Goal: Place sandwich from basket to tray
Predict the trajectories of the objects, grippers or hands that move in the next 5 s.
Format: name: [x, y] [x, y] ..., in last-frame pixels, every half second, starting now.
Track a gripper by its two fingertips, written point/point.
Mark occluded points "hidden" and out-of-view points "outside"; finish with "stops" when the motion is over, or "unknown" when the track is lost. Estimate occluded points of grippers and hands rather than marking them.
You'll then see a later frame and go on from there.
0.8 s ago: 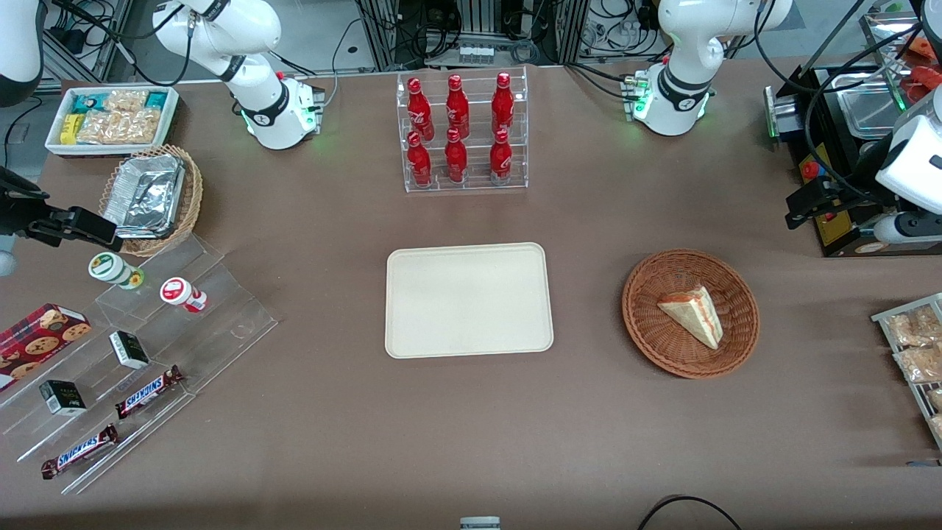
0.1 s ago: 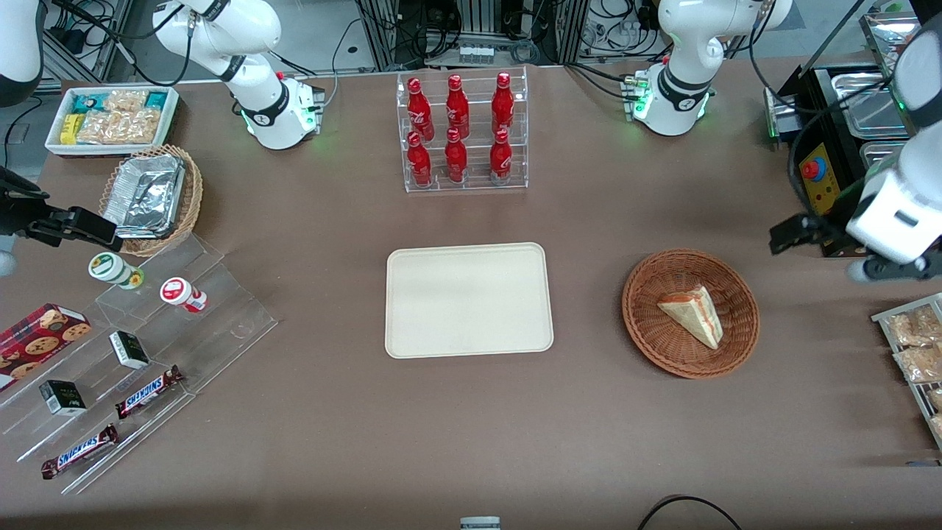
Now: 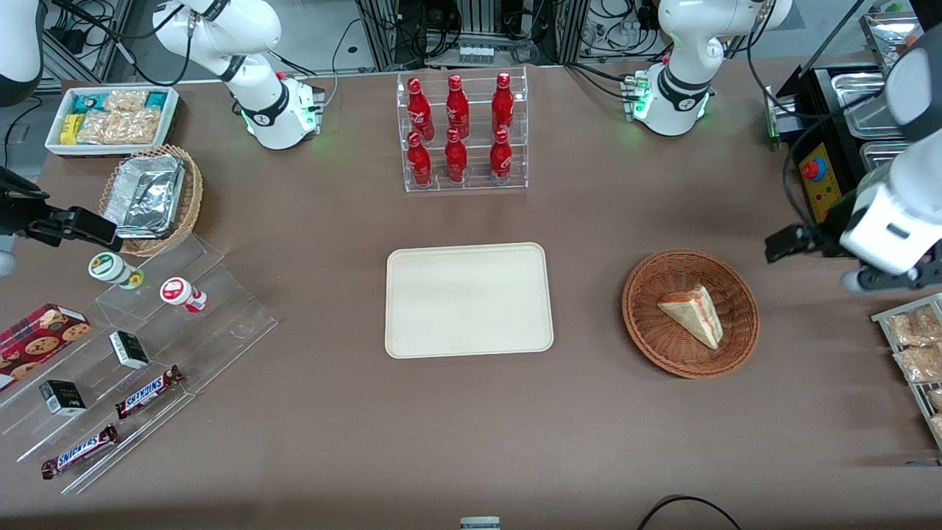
triangular sandwich: [695, 315] [695, 315] [695, 315] [695, 315] [695, 315] [695, 318] [707, 315] [645, 312] [566, 310] [497, 307] [473, 304]
gripper: [770, 258]/[826, 251] [724, 304]/[768, 288] [698, 312]/[734, 292] [687, 308]/[719, 288] [682, 314]/[713, 294] [684, 314]/[703, 302] [704, 306]/[713, 301] [659, 297]/[667, 295] [555, 287]/[563, 287] [496, 285]/[504, 286] [470, 287]/[478, 288]

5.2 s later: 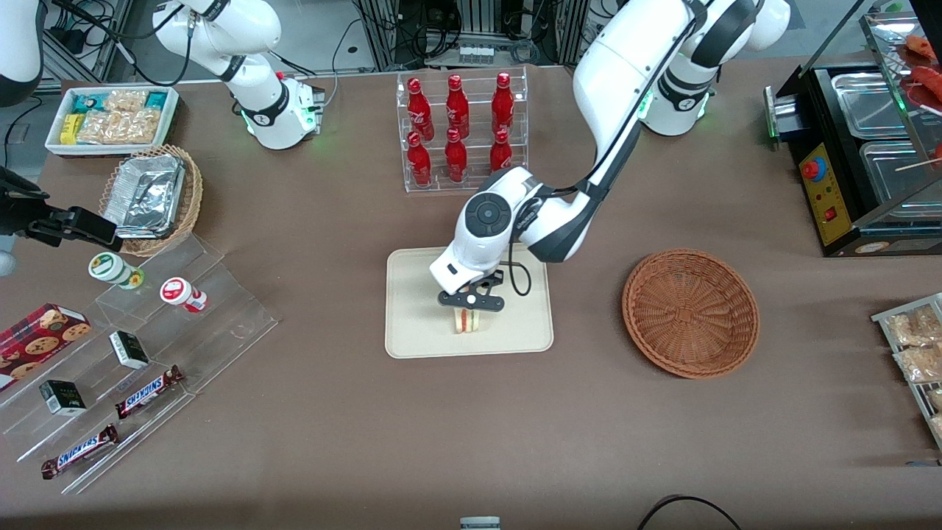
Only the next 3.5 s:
gripper: [464, 287]/[472, 288] [460, 286]/[469, 287] [443, 287]/[479, 291] [449, 294]/[494, 293] [542, 309]/[590, 297] [636, 292]/[688, 279] [735, 243]/[793, 239] [791, 212]/[851, 214]

